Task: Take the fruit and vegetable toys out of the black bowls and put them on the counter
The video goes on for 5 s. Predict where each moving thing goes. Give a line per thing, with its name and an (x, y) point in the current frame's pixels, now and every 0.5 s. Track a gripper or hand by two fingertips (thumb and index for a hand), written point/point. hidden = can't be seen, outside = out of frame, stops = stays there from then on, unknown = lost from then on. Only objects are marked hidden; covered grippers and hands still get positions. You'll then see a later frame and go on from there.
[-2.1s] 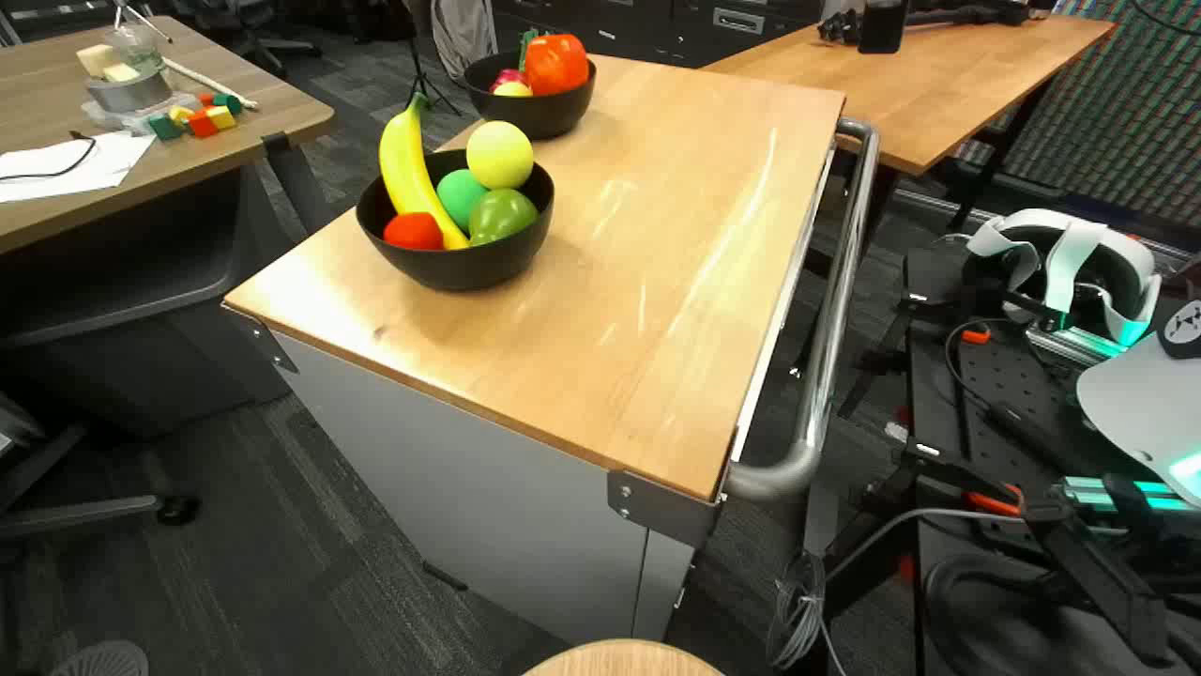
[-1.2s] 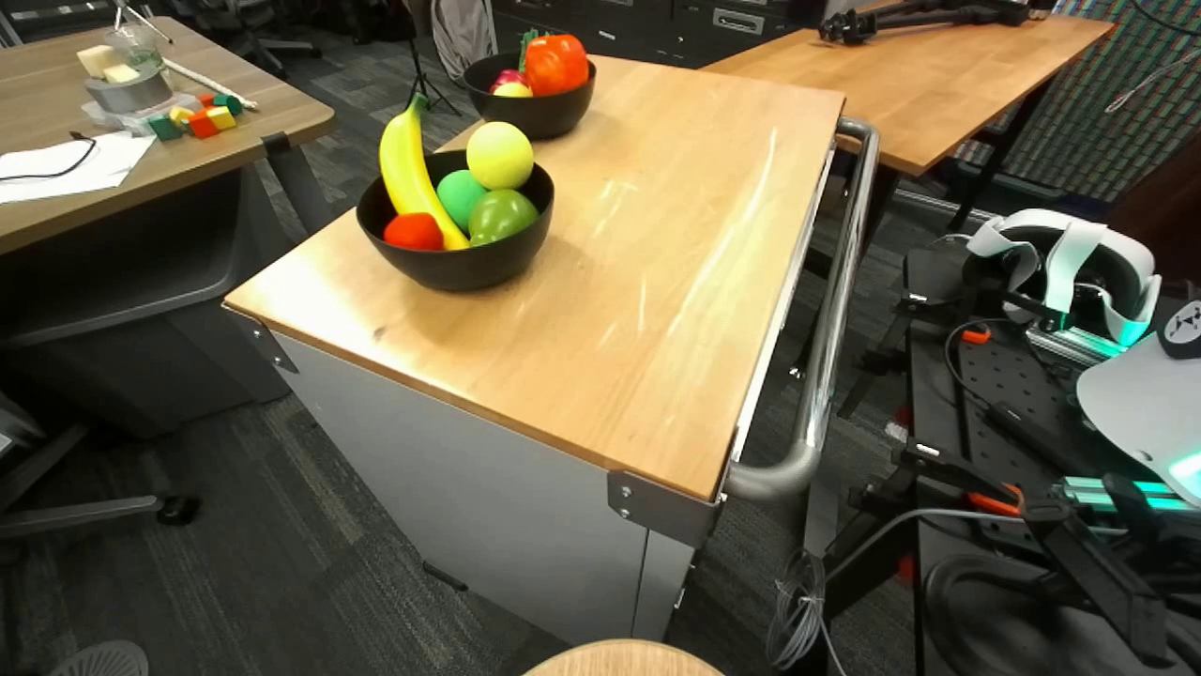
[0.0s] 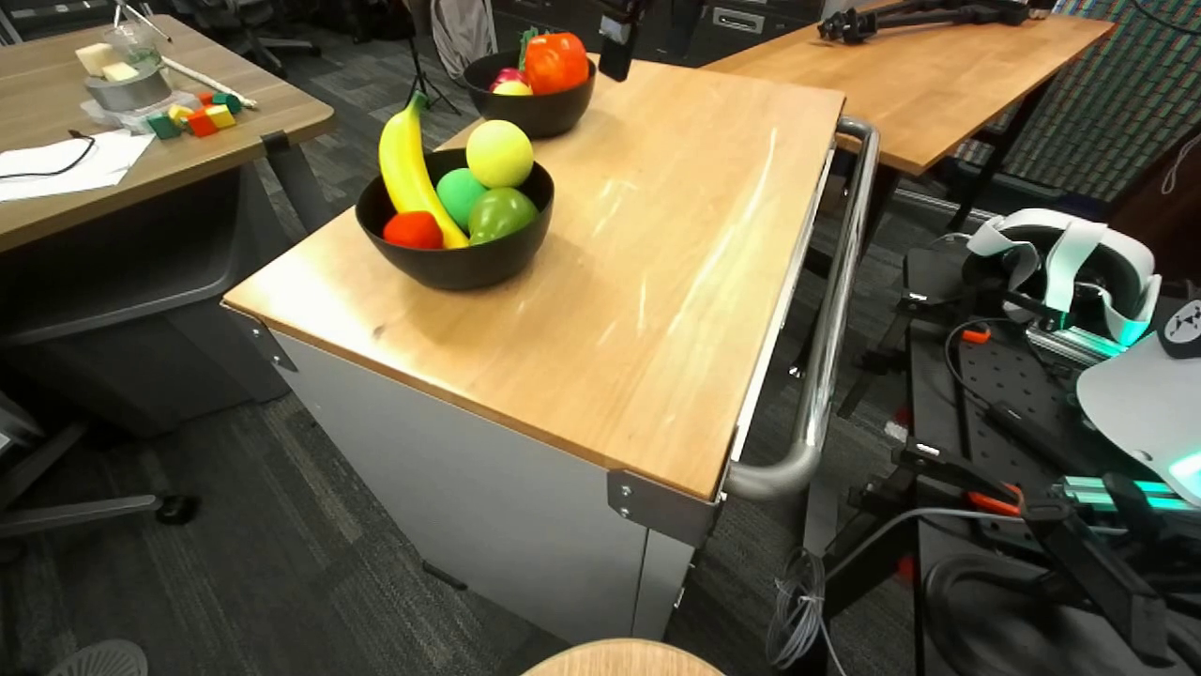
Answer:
yellow toy lemon: (499, 154) (499, 154) (498, 154) (490, 152) (514, 143) (542, 35) (590, 86) (599, 134) (595, 153) stops
gripper: (670, 56)/(614, 79) (581, 105)/(515, 127) (519, 135)/(445, 156) (503, 150)/(461, 162) (528, 139)/(487, 152) (551, 27)/(507, 32) (609, 85)/(571, 91) (611, 136)/(577, 145) (626, 113)/(558, 134) outside/(465, 2) (540, 5)/(446, 3)

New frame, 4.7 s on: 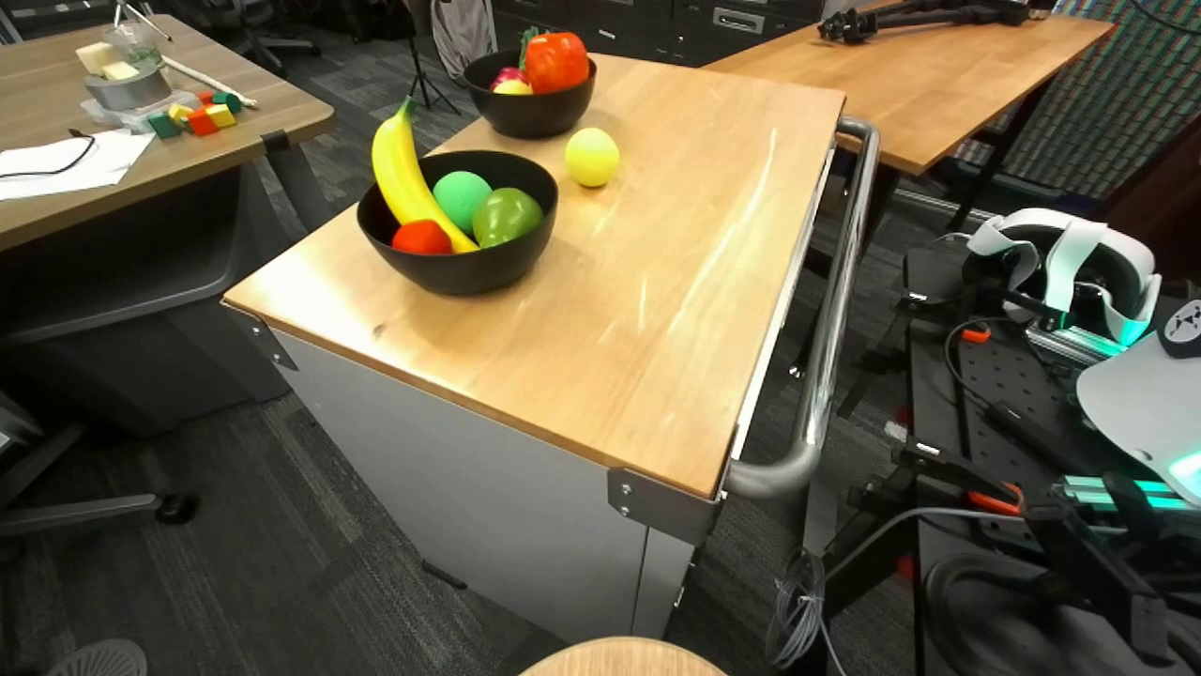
gripper: (541, 1)/outside (521, 8)/outside (494, 96)/(405, 92) (469, 125)/(381, 126) (443, 138)/(373, 146) (410, 147)/(377, 152) (403, 146)/(369, 152) (361, 97)/(321, 100) (395, 30)/(355, 32) (502, 98)/(422, 126) (482, 147)/(412, 174)

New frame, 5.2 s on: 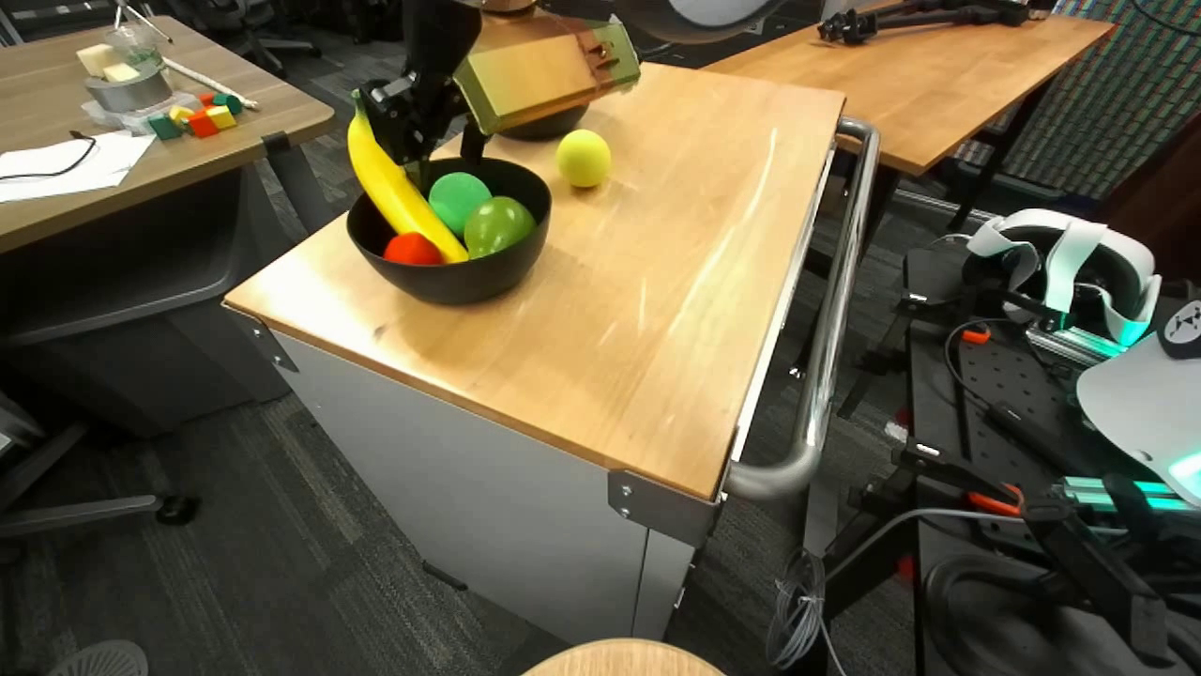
yellow toy banana: (394, 184) (381, 203) (371, 214) (361, 225) (354, 223) (348, 222) (353, 222) (370, 206) (375, 113) (457, 87) (551, 138)
green toy lime: (458, 201) (438, 210) (422, 216) (406, 221) (404, 223) (404, 223) (405, 223) (413, 207) (409, 220) (420, 211) (424, 208)
green toy avocado: (497, 229) (489, 225) (481, 223) (473, 222) (465, 231) (458, 240) (458, 240) (472, 216) (482, 214) stops
red toy strawberry: (411, 253) (425, 258) (433, 258) (440, 259) (410, 268) (379, 276) (379, 276) (414, 257) (437, 246) (426, 249) (422, 250)
black bowl: (448, 229) (440, 232) (431, 233) (423, 235) (412, 241) (402, 248) (403, 248) (419, 231) (435, 223) stops
gripper: (465, 163)/(416, 184) (442, 170)/(389, 195) (416, 163)/(344, 194) (385, 173)/(315, 201) (348, 170)/(313, 185) (361, 171)/(285, 204) (350, 179)/(295, 205) (340, 177)/(303, 196) (312, 51)/(273, 71) outside (487, 65)/(473, 107)

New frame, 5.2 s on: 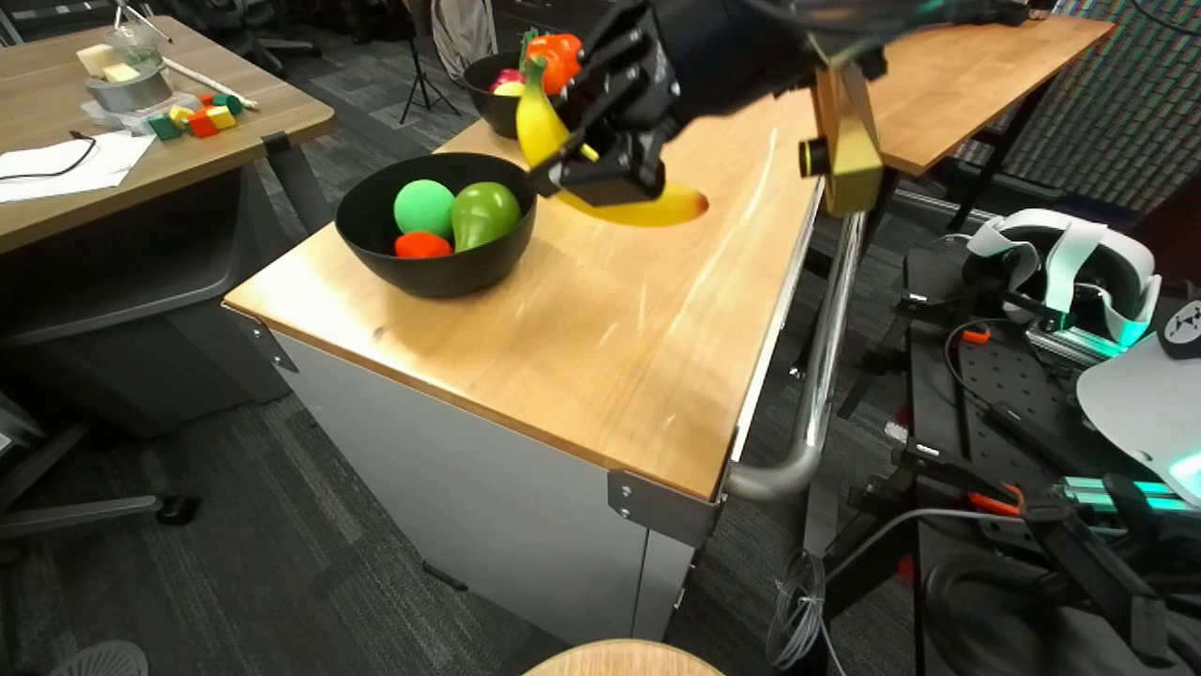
yellow toy banana: (591, 173) (648, 248) (657, 270) (681, 271) stops
human hand: outside outside outside outside outside outside outside outside (1156, 109)/(1130, 131) (1159, 123)/(1133, 147) (1163, 142)/(1137, 163)
gripper: (539, 138)/(532, 186) (603, 235)/(600, 283) (637, 240)/(616, 334) (625, 179)/(578, 245) (623, 197)/(579, 266) (578, 195)/(498, 242) (561, 174)/(473, 213) (501, 100)/(394, 139) (455, 95)/(354, 128) (454, 117)/(376, 138) (459, 148)/(379, 166)

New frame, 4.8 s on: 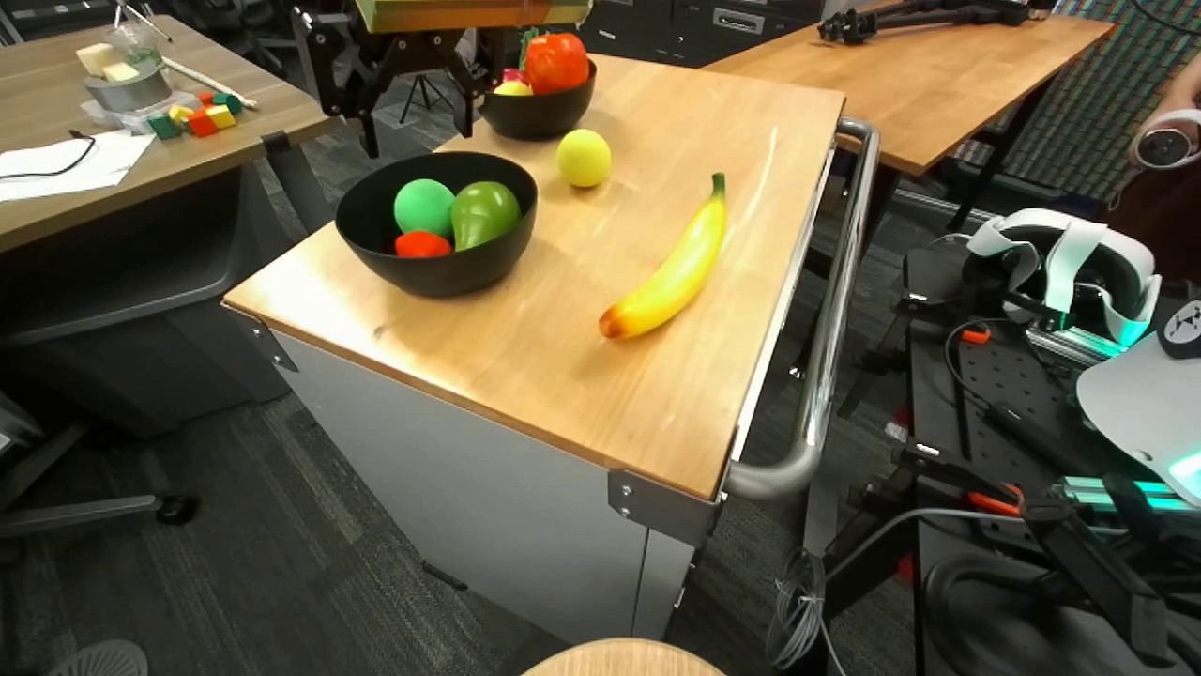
green toy lime: (424, 208) (424, 208) (424, 208) (415, 204) (376, 165) (461, 82) (532, 89) (589, 176) (613, 235) (615, 237) (630, 235)
human hand: (1162, 135)/(1135, 158) (1165, 151)/(1139, 172) (1170, 158)/(1143, 179) outside outside outside outside outside outside (1169, 71)/(1143, 90) (1158, 119)/(1131, 139)
gripper: (459, 132)/(374, 152) (460, 168)/(383, 185) (463, 192)/(389, 212) (461, 194)/(396, 213) (371, 146)/(311, 151) (427, 15)/(348, 3) (604, 73)/(549, 72) (635, 168)/(588, 173) (640, 223)/(581, 231) (587, 137)/(478, 132) (514, 114)/(399, 100)

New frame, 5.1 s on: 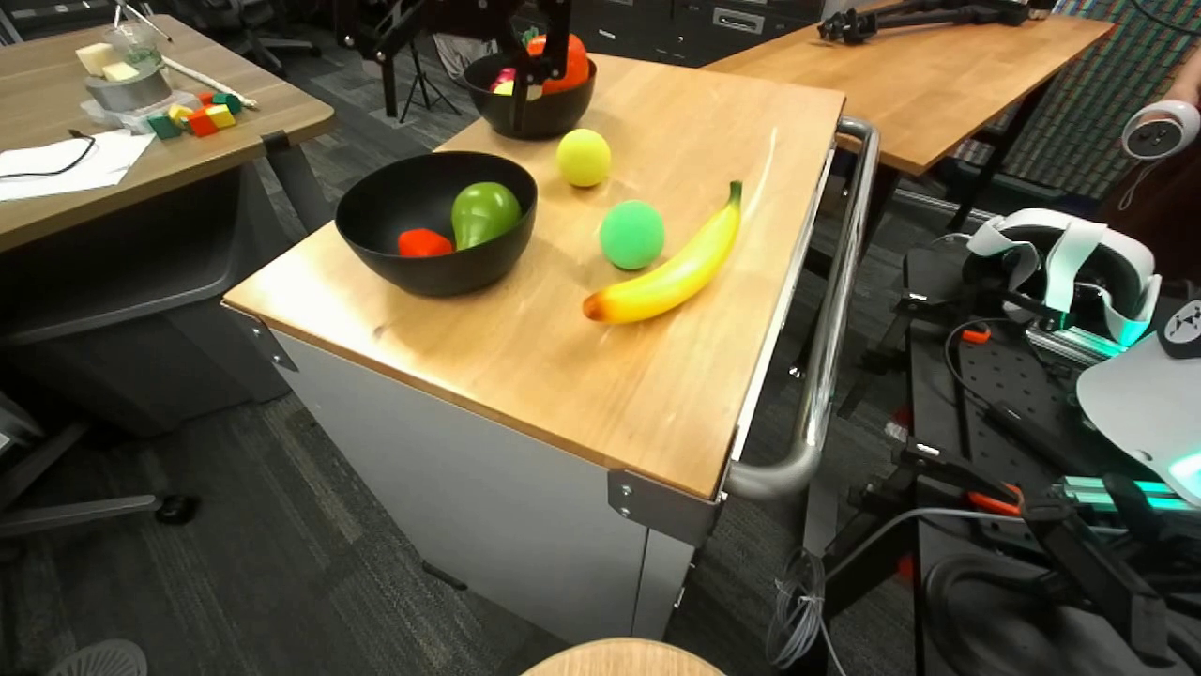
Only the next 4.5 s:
green toy lime: (632, 235) (648, 231) (664, 227) stops
green toy avocado: (484, 218) (483, 220) (482, 222) (475, 222) (468, 222) (460, 220) (454, 174) (461, 16) (583, 43) (637, 125)
human hand: (1156, 126)/(1130, 146) (1158, 132)/(1132, 153) (1160, 139)/(1133, 160) (1162, 149)/(1135, 169) (1164, 159)/(1138, 178) (1165, 165)/(1139, 184) outside outside outside outside
gripper: (510, 126)/(397, 114) (483, 172)/(378, 168) (482, 193)/(377, 197) (501, 198)/(399, 207) (513, 210)/(420, 218) (502, 229)/(434, 235) (477, 184)/(403, 193) outside (623, 36)/(547, 23) (670, 132)/(604, 123)

